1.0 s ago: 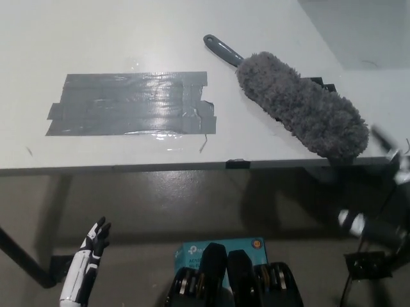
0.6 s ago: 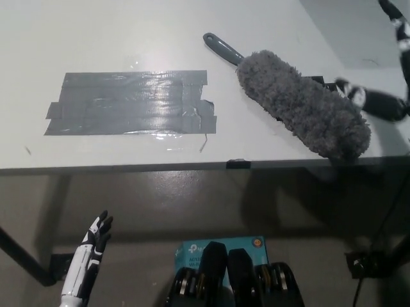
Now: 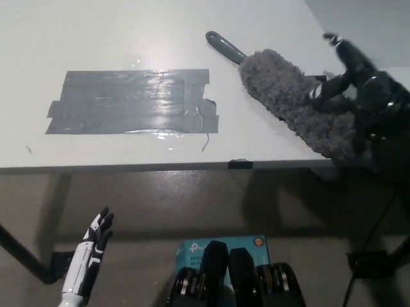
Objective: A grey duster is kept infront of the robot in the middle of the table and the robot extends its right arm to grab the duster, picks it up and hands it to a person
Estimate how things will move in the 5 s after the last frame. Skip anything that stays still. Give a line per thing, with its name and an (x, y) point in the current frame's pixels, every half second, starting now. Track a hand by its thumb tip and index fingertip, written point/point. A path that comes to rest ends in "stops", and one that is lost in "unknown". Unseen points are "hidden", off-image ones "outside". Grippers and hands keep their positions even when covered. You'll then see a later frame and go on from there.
grey fluffy duster: (296, 101) (296, 101) (295, 96) (306, 91) (306, 101) (301, 109) (291, 134) (266, 181) (258, 193) (262, 180) (268, 162)
left robot hand: (111, 232)/(106, 208) (112, 230)/(108, 205) (113, 226)/(109, 203) (114, 220)/(110, 197) stops
right robot hand: (306, 98)/(324, 36) (291, 130)/(311, 80) (294, 122)/(316, 81) (314, 113)/(332, 81) (310, 126)/(333, 95) (303, 130)/(325, 106) (291, 161)/(314, 145) (266, 202)/(291, 203) (259, 211)/(279, 211) (264, 196)/(270, 200) (272, 177)/(259, 186)

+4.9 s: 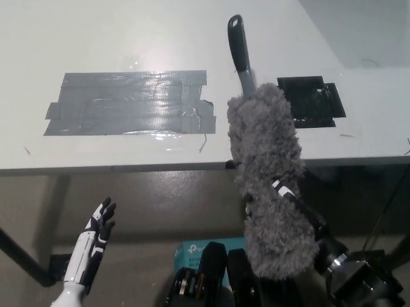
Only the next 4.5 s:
grey fluffy duster: (267, 165) (269, 150) (268, 157) (271, 147) (243, 63) hidden hidden hidden hidden hidden
left robot hand: (113, 223)/(110, 198) (113, 218)/(109, 194) (113, 217)/(109, 193) (112, 215)/(109, 191) (112, 214)/(109, 191) (112, 215)/(109, 192) (113, 217)/(109, 194) (112, 221)/(108, 197) stops
right robot hand: (270, 179)/(261, 187) (276, 166)/(250, 182) (274, 168)/(248, 184) (277, 160)/(252, 175) (282, 160)/(248, 159) (287, 172)/(256, 160) (292, 198)/(286, 187) (306, 211)/(322, 196) (314, 216)/(343, 190) (310, 217)/(349, 176)
human hand: outside outside (270, 46)/(232, 63) (263, 51)/(242, 58) outside outside outside outside outside outside

